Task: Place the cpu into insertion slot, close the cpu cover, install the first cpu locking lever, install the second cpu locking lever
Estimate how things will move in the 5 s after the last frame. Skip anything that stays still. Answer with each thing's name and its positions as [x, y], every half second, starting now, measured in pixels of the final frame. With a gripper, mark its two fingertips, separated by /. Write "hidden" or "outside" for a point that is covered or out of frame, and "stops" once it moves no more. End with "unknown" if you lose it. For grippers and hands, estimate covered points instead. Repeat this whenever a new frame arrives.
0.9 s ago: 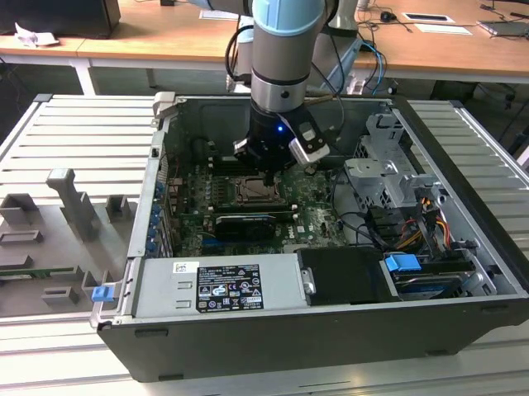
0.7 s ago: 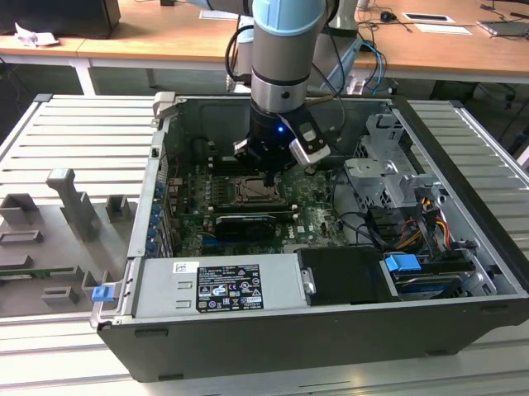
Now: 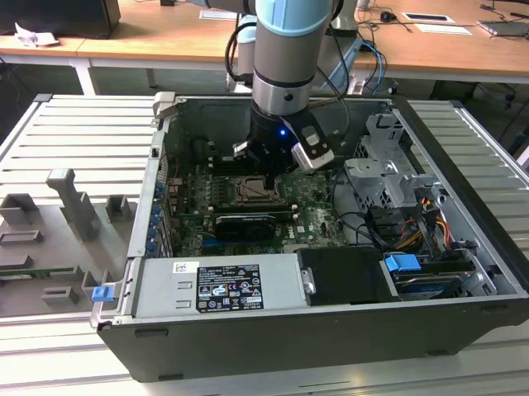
gripper: [268, 190]/[268, 190] [264, 196]/[264, 196] [250, 197]/[250, 197] [249, 201]/[248, 201] [245, 202]/[245, 202] [240, 201]/[240, 201] [237, 204]/[237, 204] [235, 201]/[235, 201] [235, 204]/[234, 204] stops

